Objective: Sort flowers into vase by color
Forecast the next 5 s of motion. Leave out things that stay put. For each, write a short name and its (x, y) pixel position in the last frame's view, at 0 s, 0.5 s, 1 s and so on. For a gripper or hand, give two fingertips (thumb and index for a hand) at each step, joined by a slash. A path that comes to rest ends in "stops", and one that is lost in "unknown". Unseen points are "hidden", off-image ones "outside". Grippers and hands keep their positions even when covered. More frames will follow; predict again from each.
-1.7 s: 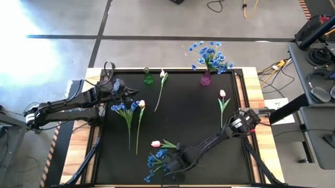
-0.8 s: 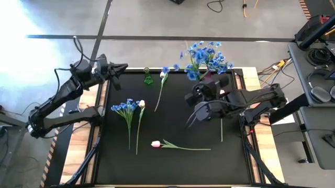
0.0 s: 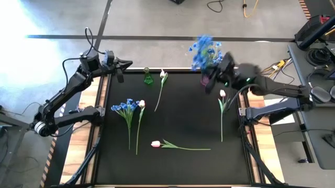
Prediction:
blue flower bunch: (205, 56) (228, 23) (234, 18) (240, 30) (233, 37) (227, 40) (227, 39) (231, 34) (236, 28) (230, 33) (228, 36)
robot's right gripper: (200, 65)/(200, 65) (227, 26)/(227, 26) (228, 23)/(228, 23) (231, 36)/(231, 36) (225, 43)/(225, 43) (221, 46)/(221, 46) (218, 46)/(218, 46) (220, 41)/(220, 41) (228, 35)/(228, 35) (224, 40)/(224, 40) (222, 44)/(222, 44)

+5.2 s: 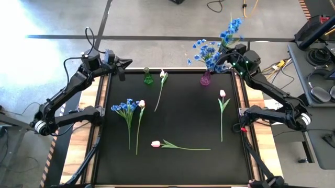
blue flower bunch: (228, 37) (226, 39) (226, 40) (224, 43) (222, 45) (222, 46) (218, 48) (215, 50) stops
robot's right gripper: (221, 44)/(221, 44) (220, 46)/(220, 46) (219, 47)/(219, 47) (218, 51)/(218, 51) (216, 51)/(218, 49) (217, 49)/(220, 48) (215, 52)/(215, 52) (213, 55)/(213, 54) (212, 52)/(216, 50) (215, 51)/(217, 50) (213, 54)/(215, 53)

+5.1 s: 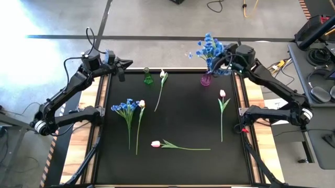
robot's left gripper: (133, 62)/(133, 62) (133, 62)/(133, 62) (133, 62)/(133, 62) (133, 62)/(133, 62) (138, 68)/(138, 68) (142, 75)/(142, 75) (137, 80)/(137, 80) (133, 94)/(133, 94) (134, 100)/(134, 100) (136, 110)/(136, 110) (129, 122)/(131, 123)
robot's right gripper: (213, 52)/(216, 51) (215, 50)/(219, 48) (213, 52)/(213, 52) (213, 54)/(214, 53) (221, 47)/(227, 45) (221, 56)/(223, 55) (190, 79)/(190, 79) (184, 90)/(184, 90) (175, 92)/(175, 92) stops

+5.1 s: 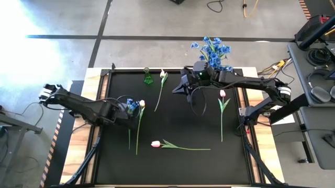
blue flower bunch: (127, 114) (127, 114) (127, 114) (128, 113) (132, 110) (135, 107) (140, 93) (148, 63) (173, 59) (188, 66) (187, 58)
robot's left gripper: (126, 124)/(129, 124) (125, 125)/(131, 125) (127, 125)/(132, 125) (126, 126)/(132, 125) (127, 124)/(132, 123) (132, 121)/(132, 121) (138, 102)/(139, 102) (150, 75)/(150, 75) (178, 70)/(178, 70) (190, 80)/(190, 80) (185, 70)/(185, 70)
robot's right gripper: (173, 92)/(173, 92) (172, 91)/(172, 91) (172, 92)/(172, 92) (172, 90)/(172, 90) (172, 88)/(172, 88) (172, 87)/(172, 87) (177, 77)/(177, 77) (197, 69)/(197, 69) (210, 77)/(210, 76) (208, 79)/(209, 78) (187, 76)/(191, 71)

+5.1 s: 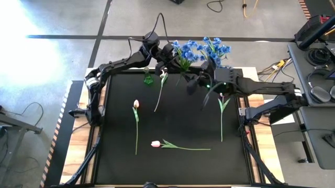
blue flower bunch: (186, 56) (185, 55) (186, 54) (187, 54) (189, 53) (191, 53) (189, 55) (188, 56) (188, 55) (188, 52) (190, 47)
hand on the left: outside outside outside outside outside (146, 170)/(147, 161) (126, 177)/(125, 168) (114, 182)/(112, 173) stops
robot's left gripper: (184, 70)/(184, 70) (184, 70)/(184, 70) (185, 70)/(185, 70) (187, 66)/(185, 68) (180, 52)/(178, 55) (165, 43)/(165, 47) (145, 42)/(147, 45) (135, 42)/(138, 46) stops
robot's right gripper: (183, 73)/(188, 68) (180, 66)/(184, 63) (180, 64)/(180, 64) (183, 59)/(183, 59) (191, 54)/(191, 54) (191, 59)/(191, 59) (189, 63)/(189, 63) (190, 61)/(190, 61) (190, 60)/(190, 60) (190, 58)/(190, 58) (190, 58)/(190, 57)

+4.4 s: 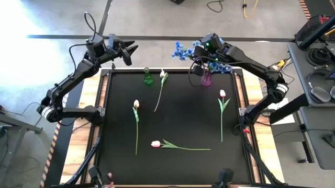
blue flower bunch: (187, 53) (189, 48) (191, 44) (202, 37) (228, 28) (239, 33) (243, 40) (246, 41) (244, 41) (232, 44) (239, 52)
robot's right gripper: (190, 59)/(190, 58) (190, 58)/(190, 58) (190, 55)/(190, 55) (204, 40)/(204, 40) (238, 28)/(239, 28) (238, 38)/(238, 38) (236, 45)/(236, 45) (236, 45)/(236, 45) (234, 46)/(234, 46) (226, 48)/(226, 48) (227, 58)/(227, 58)

